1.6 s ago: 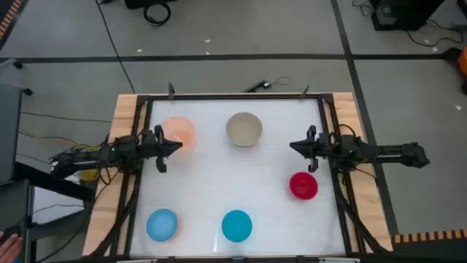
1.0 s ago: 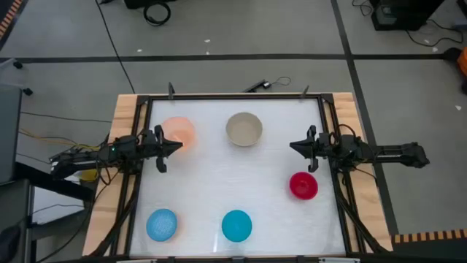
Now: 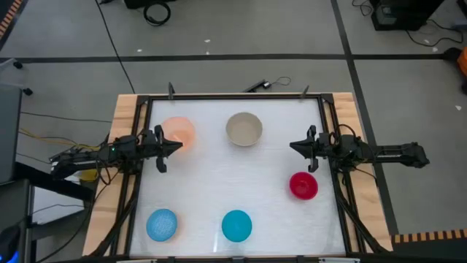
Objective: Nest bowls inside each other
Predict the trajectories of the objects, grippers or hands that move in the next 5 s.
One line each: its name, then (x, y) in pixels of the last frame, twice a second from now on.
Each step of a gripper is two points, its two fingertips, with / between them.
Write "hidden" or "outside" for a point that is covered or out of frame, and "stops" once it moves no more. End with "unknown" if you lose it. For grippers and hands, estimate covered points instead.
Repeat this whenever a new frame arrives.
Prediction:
beige bowl: (244, 129) (244, 129) (244, 129) (244, 129) (244, 129) (245, 129) (246, 129) (241, 126) (221, 118) (192, 117) (184, 125)
robot's left gripper: (182, 144)/(182, 145) (182, 144)/(182, 145) (181, 140)/(181, 141) (185, 140)/(185, 141) (188, 139)/(188, 140) (185, 135)/(187, 139) (185, 136)/(188, 141) (183, 146)/(185, 152) (186, 134)/(189, 140) (179, 126)/(183, 131) (175, 125)/(179, 131)
robot's right gripper: (290, 145)/(290, 144) (290, 145)/(290, 143) (302, 128)/(302, 127) (286, 126)/(286, 126) (266, 118)/(269, 117) (255, 123)/(263, 118) (256, 123)/(257, 123) (255, 119)/(256, 119) (223, 102)/(223, 102) (192, 110)/(192, 110) (184, 123)/(186, 121)

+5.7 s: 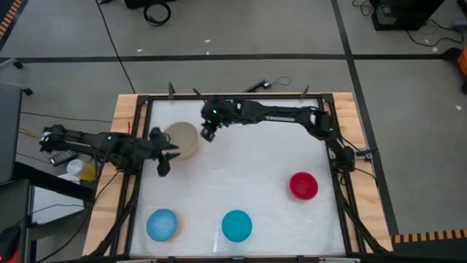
robot's left gripper: (179, 149)/(181, 155) (192, 160)/(193, 167) (207, 160)/(208, 167) (218, 170)/(218, 177) (220, 170)/(220, 177) (215, 174)/(216, 180) (218, 145)/(220, 152) (195, 150)/(196, 156) (197, 153)/(199, 157) (197, 166)/(199, 170) (188, 170)/(190, 173)
robot's right gripper: (202, 127)/(205, 121) (234, 162)/(236, 155) (263, 179)/(266, 173) (277, 192)/(280, 186) (255, 201)/(256, 194) (252, 200)/(253, 192) (235, 158)/(237, 151) (243, 152)/(247, 148) (295, 166)/(301, 162) (259, 187)/(264, 184) (242, 204)/(244, 198)

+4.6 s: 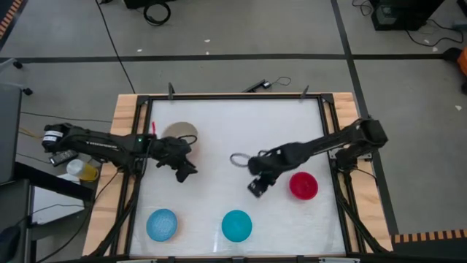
teal bowl: (236, 226) (236, 226) (236, 224) (227, 204) (190, 137) (180, 137) (180, 141) stops
light blue patterned bowl: (161, 225) (161, 225) (161, 225) (161, 225) (161, 225) (161, 225) (161, 225) (161, 225) (161, 225) (161, 221) (174, 199)
robot's left gripper: (195, 168)/(197, 172) (187, 169)/(189, 173) (180, 167)/(182, 171) (178, 161)/(180, 164) (164, 131)/(168, 135) (163, 132)/(167, 135) (164, 149)/(168, 152) (162, 194)/(164, 198) (157, 209)/(157, 215) (159, 208)/(160, 211) (171, 183)/(171, 183)
robot's right gripper: (256, 193)/(259, 189) (241, 207)/(243, 201) (239, 216)/(239, 210) (229, 196)/(229, 196) (197, 129)/(197, 129) (187, 127)/(188, 126) (189, 127)/(194, 124) (209, 119)/(213, 114) (213, 151)/(216, 145) (208, 162)/(211, 156) (231, 150)/(235, 143)

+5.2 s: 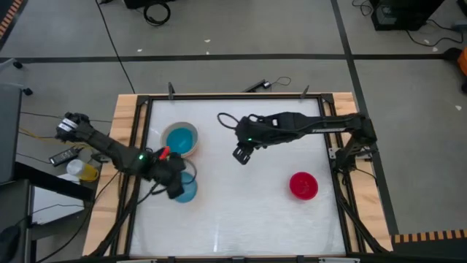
light blue patterned bowl: (182, 187) (218, 161) (230, 151) (232, 146) (231, 145) (220, 142) (199, 138) (182, 133) stops
robot's left gripper: (181, 173)/(181, 173) (214, 148)/(214, 148) (227, 136)/(228, 136) (226, 132)/(226, 132) (226, 131)/(227, 131) (220, 127)/(224, 132) (168, 107)/(176, 114) (151, 107)/(160, 112) (153, 110)/(162, 115) (163, 124)/(171, 129) (176, 134)/(183, 139)
robot's right gripper: (238, 145)/(242, 139) (236, 150)/(241, 144) (238, 135)/(243, 129) (240, 141)/(244, 133) (243, 134)/(248, 129) (240, 136)/(241, 135) (205, 128)/(206, 128) (182, 125)/(183, 124) (185, 130)/(191, 126) (207, 127)/(214, 120) (252, 146)/(258, 137)

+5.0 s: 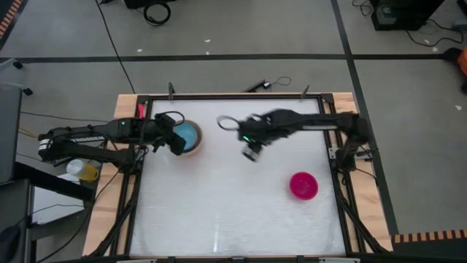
red bowl: (304, 186) (304, 185) (293, 185) (254, 173) (196, 146) (187, 134) stops
robot's left gripper: (176, 134)/(183, 139) (187, 127)/(193, 135) (189, 131)/(194, 137) (180, 137)/(186, 142) (167, 131)/(173, 134) (163, 131)/(170, 134) (162, 130)/(169, 133) (182, 130)/(185, 135) (212, 146)/(212, 147) (216, 160)/(216, 160) (195, 164)/(195, 164)
robot's right gripper: (252, 146)/(258, 137) (295, 180)/(297, 172) (299, 178)/(301, 171) (255, 159)/(255, 158) (195, 133)/(195, 132) (194, 125)/(195, 124) (191, 131)/(195, 127) (207, 126)/(211, 120) (238, 136)/(239, 133) (262, 157)/(262, 157) (280, 163)/(280, 163)

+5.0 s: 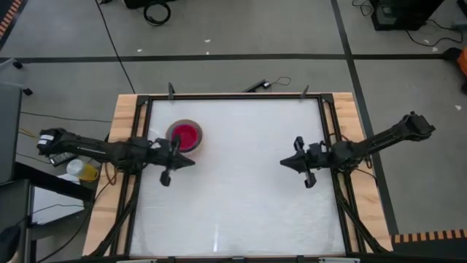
robot's left gripper: (195, 164)/(195, 164) (176, 156)/(176, 156) (175, 160)/(175, 160) (180, 157)/(180, 157) stops
robot's right gripper: (280, 163)/(280, 163) (287, 161)/(287, 161) (294, 157)/(294, 157) (299, 157)/(299, 157) (300, 158)/(300, 158) (297, 160)/(296, 159) stops

